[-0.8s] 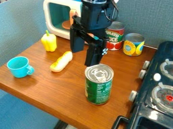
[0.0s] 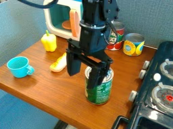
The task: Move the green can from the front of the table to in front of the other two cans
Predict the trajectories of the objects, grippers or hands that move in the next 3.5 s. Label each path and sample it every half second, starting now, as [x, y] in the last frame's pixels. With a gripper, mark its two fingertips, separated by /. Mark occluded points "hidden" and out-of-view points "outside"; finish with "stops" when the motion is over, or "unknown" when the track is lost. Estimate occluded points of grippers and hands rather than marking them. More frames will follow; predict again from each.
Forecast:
green can: [99, 84] [99, 84] [102, 82] [111, 68] [114, 57] stops
black robot gripper: [74, 74]/[92, 87] [78, 88]/[98, 101] [86, 90]/[105, 102] [95, 71]/[113, 78] [99, 62]/[116, 67] [92, 50]/[108, 57] [63, 44]/[78, 53] [36, 46]/[50, 54]

